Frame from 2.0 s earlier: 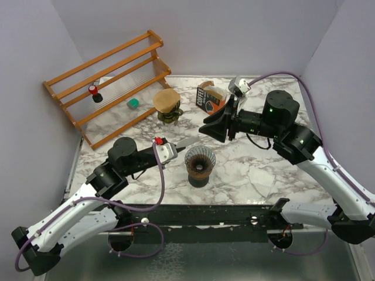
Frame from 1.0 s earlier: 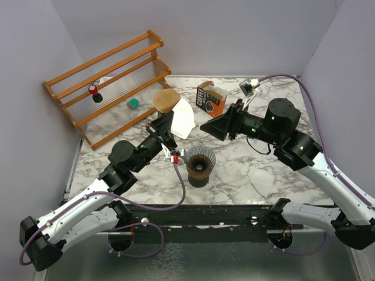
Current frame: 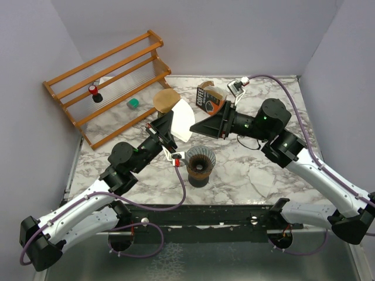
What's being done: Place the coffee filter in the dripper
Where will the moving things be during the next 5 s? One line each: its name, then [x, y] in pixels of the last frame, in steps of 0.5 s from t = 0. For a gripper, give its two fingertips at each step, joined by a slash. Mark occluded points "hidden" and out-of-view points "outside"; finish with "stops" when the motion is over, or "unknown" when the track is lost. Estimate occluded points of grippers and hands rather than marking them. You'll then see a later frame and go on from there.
white paper coffee filter: [183, 121] [183, 121] [183, 121] [183, 122] [183, 122] [183, 122] [184, 123] [185, 126] [185, 126] [188, 123] [193, 121]
robot's left gripper: [174, 112]/[174, 112] [174, 112]/[174, 112] [175, 112]/[175, 112] [175, 113]/[175, 113] [176, 113]/[176, 113] [176, 113]/[176, 113] [177, 113]/[177, 113] [178, 116]/[178, 116] [179, 118]/[179, 118] [167, 113]/[175, 122] [170, 118]/[176, 128]
robot's right gripper: [190, 128]/[192, 128] [195, 130]/[196, 129] [192, 130]/[194, 129] [193, 133]/[194, 132] [193, 134]/[195, 132] [193, 132]/[194, 131] [190, 132]/[192, 130] [187, 130]/[188, 129] [185, 127]/[185, 127] [192, 124]/[192, 124] [199, 125]/[199, 125]

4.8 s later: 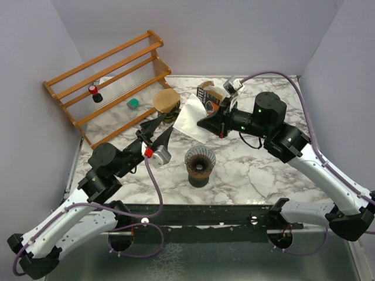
white paper coffee filter: [192, 119] [195, 123] [193, 142] [196, 148] [195, 150] [195, 150] [195, 150] [195, 150] [196, 150] [198, 152] [199, 153]
robot's left gripper: [168, 116]/[175, 125] [169, 120]/[177, 133] [173, 111]/[183, 129] [188, 131]/[194, 145] [186, 140]/[192, 152] [188, 138]/[193, 148] [189, 138]/[194, 148] [191, 142]/[196, 152] [191, 141]/[196, 149] [191, 144]/[196, 151] [195, 150]/[195, 150]
robot's right gripper: [198, 122]/[198, 122] [201, 129]/[201, 129] [201, 142]/[201, 142] [193, 151]/[193, 151] [194, 150]/[194, 150] [195, 152]/[195, 152] [196, 151]/[196, 151] [195, 151]/[195, 151] [195, 151]/[195, 151] [196, 154]/[196, 154] [201, 156]/[201, 156]

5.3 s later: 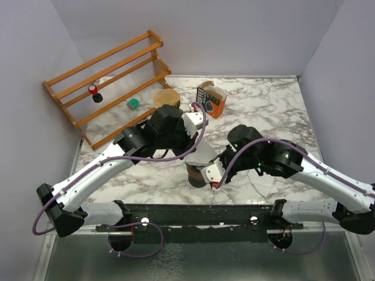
white paper coffee filter: [200, 154] [200, 156] [199, 157] [200, 157] [201, 157] [202, 156] [202, 156] [198, 159] [197, 160] [199, 161] [200, 162]
robot's left gripper: [196, 150]/[196, 150] [196, 152]/[196, 152] [197, 154]/[197, 154] [198, 155]/[198, 155] [196, 152]/[201, 158] [202, 148]/[203, 149] [206, 153]/[206, 153] [203, 153]/[203, 153] [201, 157]/[201, 157] [202, 161]/[203, 162] [203, 164]/[204, 165]
robot's right gripper: [209, 164]/[209, 164] [210, 166]/[210, 165] [208, 164]/[206, 157] [209, 152]/[212, 144] [214, 155]/[217, 147] [216, 155]/[219, 147] [216, 156]/[220, 148] [219, 155]/[223, 147] stops

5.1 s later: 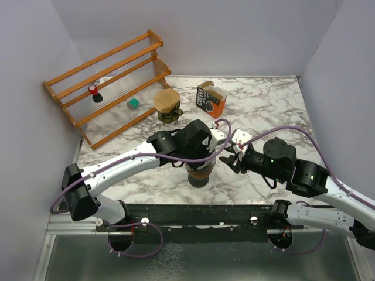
robot's right gripper: [219, 157]/[223, 149] [219, 158]/[223, 150] [218, 158]/[223, 150] [217, 158]/[222, 150] [218, 158]/[223, 149] [218, 159]/[223, 150] [214, 162]/[218, 153] [211, 163]/[215, 155] [211, 162]/[215, 154] [211, 163]/[215, 155] [211, 159]/[215, 151]

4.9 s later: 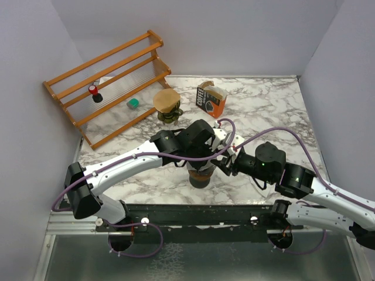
robot's left gripper: [204, 161]/[206, 164] [203, 160]/[206, 164] [203, 160]/[207, 165] [203, 160]/[208, 167] [205, 162]/[208, 166] [207, 165]/[207, 166] [207, 164]/[207, 164] [206, 162]/[209, 165] [206, 162]/[208, 165] [205, 162]/[205, 162] [201, 149]/[201, 149]
robot's right gripper: [211, 159]/[215, 151] [210, 160]/[215, 152] [210, 160]/[215, 151] [212, 161]/[217, 152] [212, 162]/[217, 152] [212, 162]/[217, 152] [212, 162]/[217, 152] [212, 161]/[218, 151] [216, 158]/[222, 149] [217, 157]/[223, 148] [226, 148]/[233, 140]

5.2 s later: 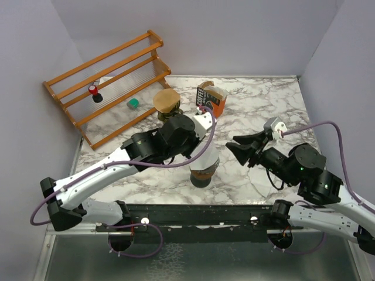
robot's left gripper: [197, 142]/[197, 142] [181, 140]/[181, 140] [179, 142]/[179, 142] [179, 143]/[179, 143] [178, 143]/[178, 143] [177, 146]/[177, 146] [175, 148]/[175, 148] [176, 150]/[176, 150] stops
robot's right gripper: [225, 142]/[231, 136] [209, 146]/[209, 146] [205, 157]/[205, 157] [204, 160]/[204, 160] [200, 155]/[200, 155] [200, 159]/[200, 159] [202, 162]/[202, 162] [203, 165]/[203, 165] [204, 166]/[204, 166] [204, 165]/[204, 165] [204, 162]/[204, 162]

